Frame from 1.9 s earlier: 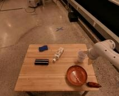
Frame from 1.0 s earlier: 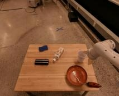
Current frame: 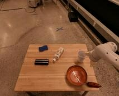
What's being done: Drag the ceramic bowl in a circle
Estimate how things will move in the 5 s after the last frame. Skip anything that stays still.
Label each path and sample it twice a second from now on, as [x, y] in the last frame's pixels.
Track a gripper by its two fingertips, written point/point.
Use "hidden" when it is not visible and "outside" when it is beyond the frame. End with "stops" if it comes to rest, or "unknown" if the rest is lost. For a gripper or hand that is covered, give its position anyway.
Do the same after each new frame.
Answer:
orange ceramic bowl: [77, 75] [77, 75] [77, 75] [77, 75] [77, 75] [77, 75] [78, 72] [76, 70] [74, 73] [76, 76] [74, 74]
robot's right gripper: [89, 65]/[83, 53] [95, 72]/[86, 61] [96, 79]/[84, 69] [93, 82]/[81, 74] [91, 78]/[78, 72] [87, 76]/[81, 73] [86, 74]/[85, 73] [84, 74]/[83, 73] [80, 78]/[79, 77] [84, 81]/[83, 80] [84, 76]/[83, 76]

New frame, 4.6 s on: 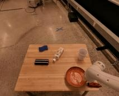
orange ceramic bowl: [76, 77] [74, 73] [68, 75] [66, 80] [73, 77] [77, 72] [70, 69] [65, 70] [64, 77] [70, 78] [74, 71]
robot's right gripper: [85, 80]/[84, 80] [83, 75]/[82, 75] [77, 77]/[76, 76] [76, 81]/[75, 81] [83, 79]/[82, 79] [85, 74]/[84, 74] [78, 71]/[78, 71] [73, 72]/[72, 72] [73, 79]/[72, 79] [81, 80]/[80, 80] [83, 73]/[82, 73]

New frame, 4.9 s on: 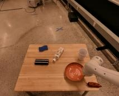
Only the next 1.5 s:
orange ceramic bowl: [75, 72] [72, 69] [69, 69] [66, 72]
robot's right gripper: [83, 74]/[82, 74] [81, 70]/[80, 70] [75, 71]/[75, 71] [74, 74]/[73, 74]

